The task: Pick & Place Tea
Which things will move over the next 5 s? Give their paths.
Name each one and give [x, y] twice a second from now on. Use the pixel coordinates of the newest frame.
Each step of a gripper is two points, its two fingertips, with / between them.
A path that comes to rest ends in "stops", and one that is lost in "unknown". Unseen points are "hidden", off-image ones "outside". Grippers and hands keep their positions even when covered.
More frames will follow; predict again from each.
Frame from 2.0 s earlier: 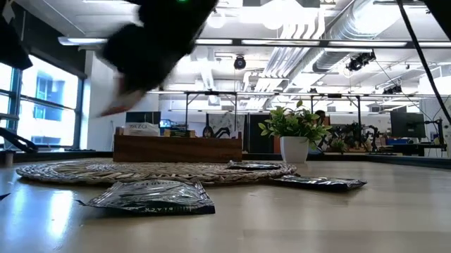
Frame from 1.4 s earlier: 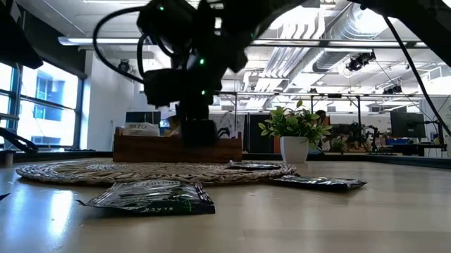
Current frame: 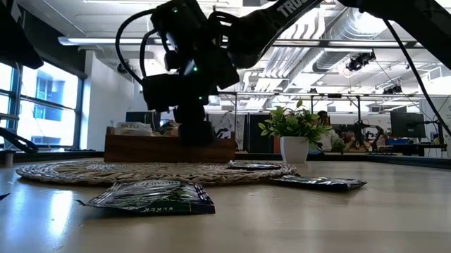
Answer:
robot's left gripper: [39, 63]/[38, 62] [38, 62]/[38, 62] [39, 62]/[38, 62] [39, 62]/[39, 62] [62, 52]/[62, 51] [3, 72]/[3, 71] outside outside outside [57, 40]/[57, 39] [89, 77]/[89, 77]
robot's right gripper: [179, 116]/[178, 108] [190, 115]/[192, 112] [196, 133]/[196, 133] [185, 134]/[185, 134] [182, 127]/[182, 127] [149, 78]/[149, 78] [143, 71]/[143, 71] [136, 65]/[136, 65] [125, 46]/[131, 53] [193, 94]/[198, 101] [249, 129]/[248, 123]

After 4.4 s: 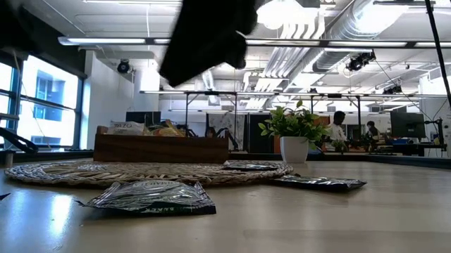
dark foil tea packet: [249, 167] [249, 167] [249, 167] [246, 165] [253, 165] [260, 166] [262, 166] [263, 164] [263, 162] [265, 164] [268, 165]
robot's left gripper: [38, 50]/[37, 50] [81, 70]/[81, 70] [100, 87]/[100, 87] [92, 73]/[92, 73] [93, 71]/[93, 71] [92, 72]/[92, 71] stops
robot's right gripper: [165, 77]/[172, 86] [253, 127]/[253, 122] [231, 142]/[232, 140] [233, 177]/[234, 175] [239, 163]/[240, 163] [234, 133]/[235, 133] [240, 166]/[242, 163] [249, 171]/[250, 170] [246, 159]/[246, 159] [260, 154]/[258, 151] [253, 175]/[251, 171]

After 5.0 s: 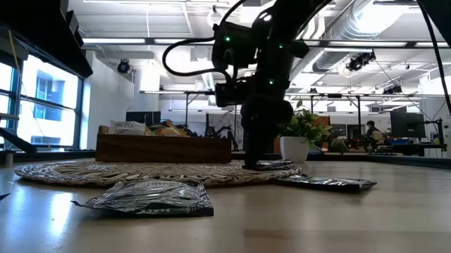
dark foil tea packet: [268, 165] [262, 162] [230, 133] [201, 109] [198, 119] [195, 128] [195, 134] [198, 135] [198, 135] [197, 135] [204, 138]
robot's right gripper: [253, 175]/[251, 171] [253, 174]/[253, 174] [194, 100]/[195, 100] [197, 109]/[197, 109] [198, 112]/[199, 112] [195, 114]/[199, 114] [191, 112]/[201, 112] [207, 131]/[208, 130] [191, 106]/[191, 106] [187, 117]/[187, 117] [206, 139]/[206, 139]

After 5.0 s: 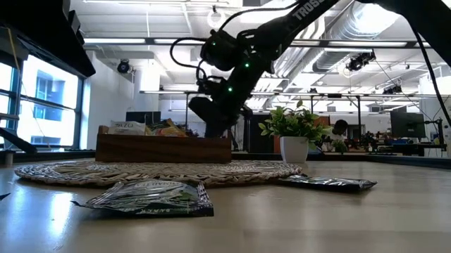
yellow tea packet: [167, 130] [170, 131] [170, 131] [170, 131] [170, 131] [168, 136] [167, 141] stops
robot's right gripper: [206, 139]/[206, 139] [208, 105]/[208, 105] [210, 114]/[210, 114] [174, 116]/[177, 116] [184, 127]/[185, 127] [185, 138]/[185, 138] [184, 108]/[184, 108] [212, 98]/[212, 98] [293, 122]/[289, 122] [328, 186]/[322, 180] [299, 168]/[299, 166]

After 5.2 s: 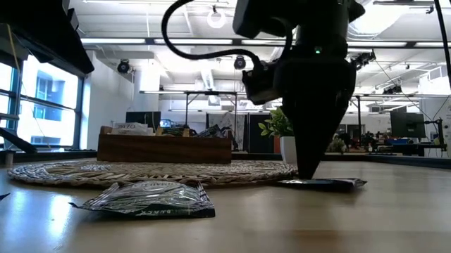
dark foil tea packet: [321, 183] [299, 150] [276, 117] [251, 123] [226, 129] [206, 134] stops
robot's left gripper: [90, 68]/[90, 68] [90, 68]/[90, 68] [90, 68]/[90, 68] [93, 68]/[93, 67] [94, 67]/[94, 67] [94, 68]/[94, 67] [95, 68]/[95, 68] [83, 73]/[83, 72] [13, 102]/[13, 102] outside outside
robot's right gripper: [307, 187]/[308, 184] [330, 202]/[330, 202] [274, 104]/[275, 104] [217, 101]/[217, 101] [212, 114]/[214, 114] [208, 109]/[215, 109] [161, 36]/[165, 39] [146, 97]/[156, 107] [121, 80]/[134, 94] [122, 81]/[135, 95] [120, 77]/[133, 89]

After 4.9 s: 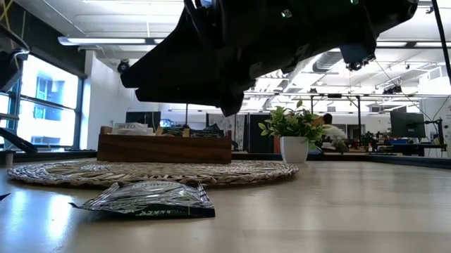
dark foil tea packet: hidden hidden hidden hidden hidden [14, 169] [12, 168] [10, 168] [8, 166] [3, 179] [1, 183]
robot's right gripper: [122, 82]/[135, 94] [116, 64]/[128, 76] [116, 64]/[128, 76] [116, 62]/[128, 74] [115, 59]/[127, 71] [112, 49]/[124, 62] [112, 49]/[124, 62] [112, 49]/[124, 63] [110, 46]/[122, 61] [110, 47]/[122, 62] [91, 87]/[107, 103]

